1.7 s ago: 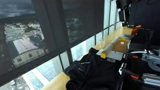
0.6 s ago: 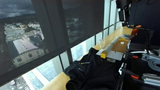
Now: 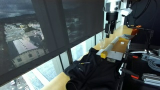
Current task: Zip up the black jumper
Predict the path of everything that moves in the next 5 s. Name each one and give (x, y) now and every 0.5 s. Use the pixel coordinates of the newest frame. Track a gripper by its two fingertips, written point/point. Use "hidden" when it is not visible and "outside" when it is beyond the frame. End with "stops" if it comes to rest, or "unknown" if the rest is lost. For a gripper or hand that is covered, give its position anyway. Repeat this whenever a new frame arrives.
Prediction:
gripper: (112, 34)/(108, 37) (105, 45)/(102, 49) (103, 51)/(101, 55) (103, 54)/(101, 58) (103, 56)/(101, 60) (103, 59)/(101, 63) (102, 60)/(101, 64) (101, 61)/(100, 66) (98, 62)/(97, 68) (96, 60)/(95, 66) (99, 54)/(97, 59)

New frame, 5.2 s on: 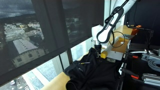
zipper pull: (100, 61) (100, 61) (100, 61) (100, 61) (100, 61) (100, 61) (99, 63) (97, 65) (95, 67) (93, 71) (90, 75)
gripper: (100, 54)/(98, 59) (101, 57)/(99, 62) (101, 59)/(100, 64) (101, 59)/(100, 64) (101, 62)/(100, 64) (100, 63)/(100, 63) (98, 62)/(98, 63) (96, 65)/(96, 65) (93, 67)/(93, 68) (91, 71)/(91, 72) (88, 75)/(88, 76)

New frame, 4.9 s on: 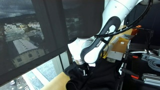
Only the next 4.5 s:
zipper pull: (90, 75) (87, 79) (80, 88) hidden hidden hidden hidden hidden hidden hidden
gripper: (88, 75)/(88, 75) (84, 80)/(84, 80) (79, 88)/(79, 89) outside outside (71, 89)/outside (76, 63)/(74, 72) (92, 47)/(89, 52) (103, 34)/(100, 37) (105, 32)/(104, 34)

